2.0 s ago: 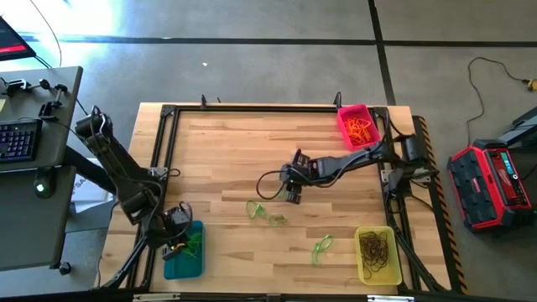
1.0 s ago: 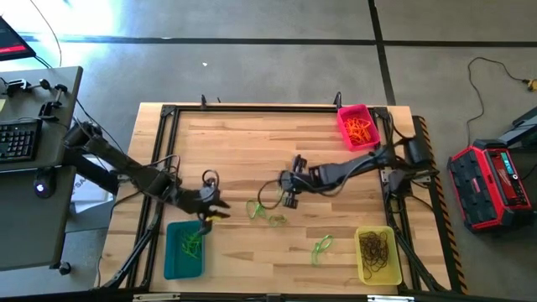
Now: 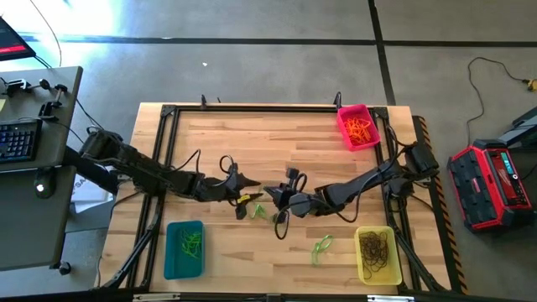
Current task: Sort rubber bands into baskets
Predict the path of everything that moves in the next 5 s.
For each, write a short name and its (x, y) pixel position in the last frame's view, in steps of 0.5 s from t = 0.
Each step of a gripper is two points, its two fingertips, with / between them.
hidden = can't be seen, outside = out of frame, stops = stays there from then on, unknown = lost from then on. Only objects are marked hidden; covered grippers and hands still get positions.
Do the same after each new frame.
green rubber band: (261, 189) (259, 191) (256, 188) (223, 221) (192, 248) (193, 249) (192, 248) (191, 252) (190, 249) stops
robot's left gripper: (261, 184)/(263, 194) (262, 192)/(263, 197) (261, 190)/(261, 190) (229, 229)/(229, 229) (197, 245)/(197, 245) (188, 251)/(188, 252) (184, 245)/(186, 252) (200, 239)/(200, 247) (220, 227)/(220, 235) (227, 220)/(226, 227) (230, 214)/(230, 222)
robot's right gripper: (265, 188)/(265, 188) (263, 190)/(263, 190) (264, 188)/(267, 180) (269, 182)/(270, 180) (270, 181)/(270, 181) (272, 196)/(272, 196) (280, 209)/(280, 202) (283, 225)/(282, 214) (283, 222)/(283, 211) (276, 213)/(276, 212) (273, 213)/(273, 213)

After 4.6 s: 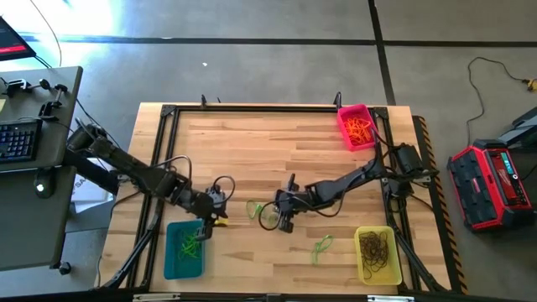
green rubber band: (275, 219) (274, 217) (274, 215) (276, 216) (277, 217) (277, 217) (269, 216) (261, 215) (254, 217) (242, 232) (196, 268)
robot's left gripper: (227, 219)/(226, 227) (230, 214)/(230, 222) (236, 215)/(235, 223) (243, 204)/(243, 212) (251, 201)/(252, 210) (252, 203)/(253, 212) (253, 211)/(253, 219) (261, 207)/(261, 221) (255, 213)/(255, 215) (241, 221)/(241, 221) (195, 250)/(195, 250)
robot's right gripper: (275, 212)/(275, 211) (275, 214)/(275, 213) (281, 213)/(281, 207) (279, 206)/(279, 206) (276, 209)/(276, 207) (284, 219)/(285, 208) (280, 215)/(280, 214) (263, 211)/(263, 211) (262, 213)/(262, 213) (261, 216)/(263, 206) (262, 216)/(264, 204)

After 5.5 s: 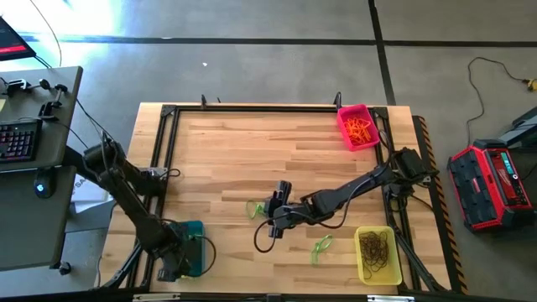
green rubber band: (259, 211) (259, 211) (259, 212) (259, 213) (257, 215) (255, 217) (254, 218) (254, 217) (254, 217) (253, 217) (244, 220)
robot's left gripper: (179, 259)/(179, 259) (180, 251)/(180, 258) (194, 242)/(193, 250) (223, 229)/(223, 235) (246, 213)/(246, 227) (254, 204)/(255, 219) (252, 213)/(252, 221) (251, 216)/(251, 217) (250, 211)/(251, 223) (256, 211)/(256, 224) (255, 212)/(255, 212)
robot's right gripper: (261, 212)/(264, 200) (261, 212)/(263, 201) (264, 214)/(266, 206) (264, 212)/(264, 211) (259, 211)/(259, 211) stops

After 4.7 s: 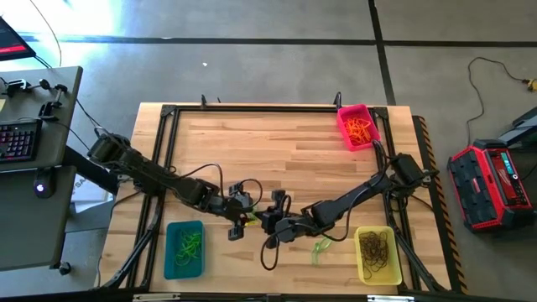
green rubber band: (253, 217) (239, 221) (221, 233) (193, 262) (189, 256) (192, 255) (191, 253) stops
robot's left gripper: (254, 212)/(255, 221) (251, 212)/(251, 212) (223, 225)/(223, 226) (189, 252)/(189, 252) (185, 249)/(185, 250) (184, 244)/(184, 249) (180, 239)/(179, 247) (219, 214)/(219, 217) (240, 213)/(240, 213) (248, 213)/(247, 216) (251, 213)/(249, 218)
robot's right gripper: (255, 213)/(255, 213) (256, 214)/(256, 212) (256, 211)/(258, 201) (256, 211)/(258, 202) (257, 211)/(259, 201) (257, 209)/(259, 199) (257, 210)/(259, 200) (262, 205)/(264, 199) (272, 204)/(272, 204) stops

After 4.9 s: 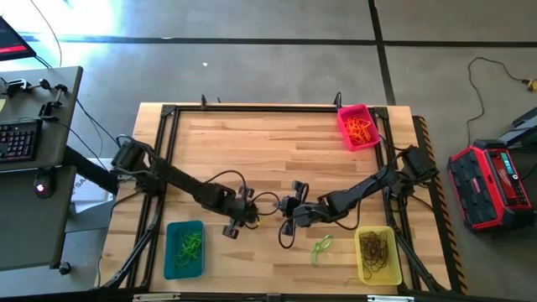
thin green rubber band: hidden hidden hidden (196, 261) (192, 256) (190, 255) hidden (188, 249) stops
robot's left gripper: (251, 213)/(248, 219) (249, 215)/(248, 216) (234, 223)/(234, 223) (195, 245)/(195, 245) (185, 259)/(185, 259) (181, 257)/(181, 260) (199, 250)/(199, 256) (231, 235)/(229, 240) (236, 228)/(234, 234) (246, 225)/(244, 231) (260, 219)/(259, 226)
robot's right gripper: (274, 205)/(274, 205) (274, 205)/(274, 205) (275, 205)/(275, 205) (275, 204)/(275, 204) (275, 204)/(275, 204) (275, 205)/(275, 205) (289, 223)/(290, 218) (317, 250)/(317, 242) (323, 245)/(323, 239) (319, 243)/(319, 242) (312, 234)/(312, 234)

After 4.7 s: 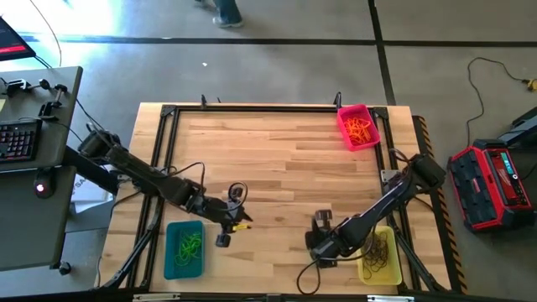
green rubber band: hidden hidden hidden hidden (293, 213) (287, 212) (277, 211) (270, 214) (263, 218) (233, 238) (193, 260)
robot's left gripper: (252, 222)/(251, 228) (262, 215)/(261, 223) (263, 213)/(262, 221) (264, 213)/(263, 220) (268, 211)/(267, 217) (273, 210)/(273, 221) (277, 208)/(278, 220) (277, 212)/(277, 215) (273, 211)/(273, 211) (236, 239)/(236, 239) (188, 262)/(188, 262)
robot's right gripper: (316, 238)/(316, 238) (316, 241)/(316, 240) (321, 244)/(321, 238) (319, 241)/(319, 241) (308, 215)/(308, 215) (285, 209)/(285, 209) (282, 208)/(282, 208) (280, 210)/(280, 210) (279, 211)/(280, 206) stops

